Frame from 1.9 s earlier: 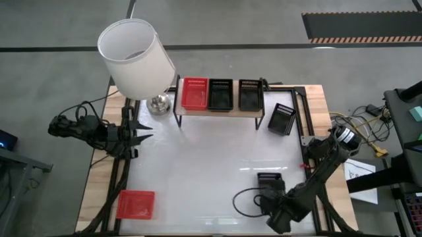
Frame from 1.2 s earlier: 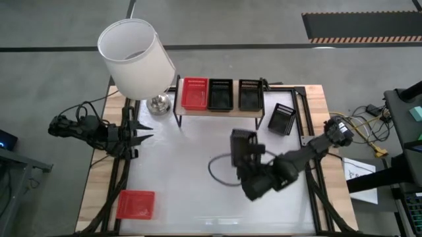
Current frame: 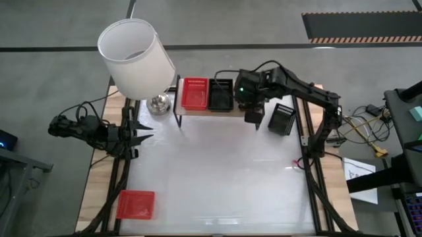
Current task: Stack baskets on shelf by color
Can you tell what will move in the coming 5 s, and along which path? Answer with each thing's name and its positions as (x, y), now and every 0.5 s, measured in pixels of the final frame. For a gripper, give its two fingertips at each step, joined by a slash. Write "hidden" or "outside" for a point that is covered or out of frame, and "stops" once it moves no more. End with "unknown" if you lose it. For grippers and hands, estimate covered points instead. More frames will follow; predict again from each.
robot's left gripper: (154, 131)/(154, 135) (154, 131)/(154, 135) (153, 130)/(153, 135) (153, 130)/(153, 135) (153, 130)/(153, 135) (153, 130)/(153, 135) (157, 133)/(157, 137) (174, 142)/(174, 146) (182, 181)/(182, 183) (157, 208)/(160, 210) (152, 206)/(155, 207)
robot's right gripper: (247, 103)/(247, 103) (250, 103)/(250, 103) (250, 107)/(250, 107) (250, 108)/(250, 107) (250, 109)/(251, 106) (248, 116)/(248, 113) (236, 150)/(236, 150) (238, 167)/(238, 167) stops

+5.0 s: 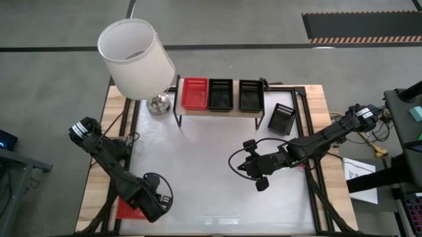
red plastic basket: (135, 205) (135, 205) (136, 204) (140, 203) (152, 200) (169, 176) (178, 143) (187, 110) (194, 84) (195, 86) (196, 88)
robot's left gripper: (152, 206)/(155, 207) (150, 207)/(157, 210) (152, 209)/(159, 212) (155, 210)/(155, 210) (163, 221)/(163, 221) (177, 193)/(177, 193) (191, 152)/(191, 152) (194, 112)/(194, 112) (194, 101)/(194, 101) stops

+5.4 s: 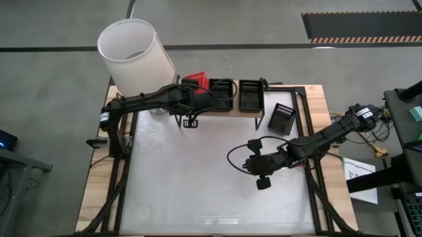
robot's left gripper: (196, 101)/(196, 103) (197, 99)/(197, 102) (203, 94)/(203, 94) (204, 96)/(204, 96) (196, 100)/(196, 100) (203, 145)/(203, 145) (197, 163)/(197, 163) (189, 154)/(189, 154) stops
robot's right gripper: (243, 167)/(243, 167) (243, 167)/(243, 167) (243, 167)/(243, 167) (243, 167)/(243, 167) (243, 167)/(243, 167) (243, 167)/(243, 167) (251, 157)/(251, 157) (271, 142)/(271, 142) (273, 144)/(274, 141) (276, 142)/(278, 136) (276, 137)/(280, 131)

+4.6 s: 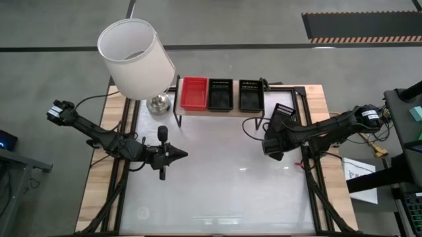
black plastic basket: (282, 119) (282, 119) (280, 120) (280, 121) (280, 121) (280, 121) (280, 123) (279, 134) (265, 150) (242, 153) (236, 121)
robot's right gripper: (277, 141)/(280, 135) (276, 138)/(279, 132) (277, 141)/(278, 139) (272, 147)/(272, 147) (271, 140)/(273, 135) (272, 139)/(275, 132) (272, 140)/(274, 135) (273, 145)/(273, 145) (262, 163)/(262, 163) (237, 177)/(237, 177) (234, 135)/(234, 135)

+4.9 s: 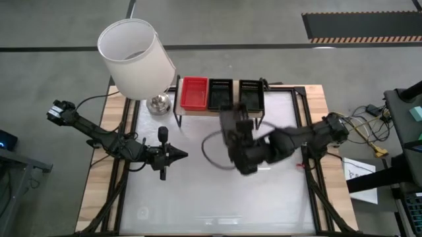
black plastic basket: (235, 125) (243, 106) (251, 88) (251, 90) (251, 92) stops
robot's left gripper: (187, 154)/(187, 154) (187, 154)/(187, 154) (187, 154)/(187, 154) (187, 154)/(187, 154) (187, 154)/(187, 154) (187, 154)/(187, 154) (187, 154)/(187, 154) (178, 156)/(178, 156) (164, 149)/(164, 149) (153, 141)/(153, 141) (153, 136)/(153, 136)
robot's right gripper: (233, 145)/(233, 145) (241, 109)/(241, 109) (247, 103)/(247, 103) (249, 106)/(249, 106) (249, 106)/(249, 106) (249, 108)/(249, 105) (249, 111)/(250, 107) (236, 133)/(236, 133) (239, 134)/(239, 134) (250, 130)/(250, 130) (258, 131)/(258, 131)

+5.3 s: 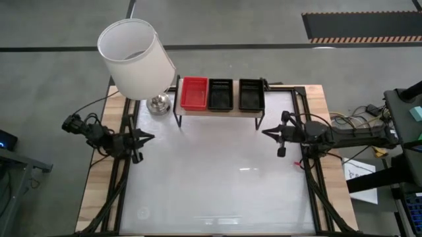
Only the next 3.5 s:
robot's left gripper: (154, 137)/(154, 137) (154, 123)/(154, 123) stops
robot's right gripper: (261, 132)/(261, 132) (269, 128)/(269, 128) stops

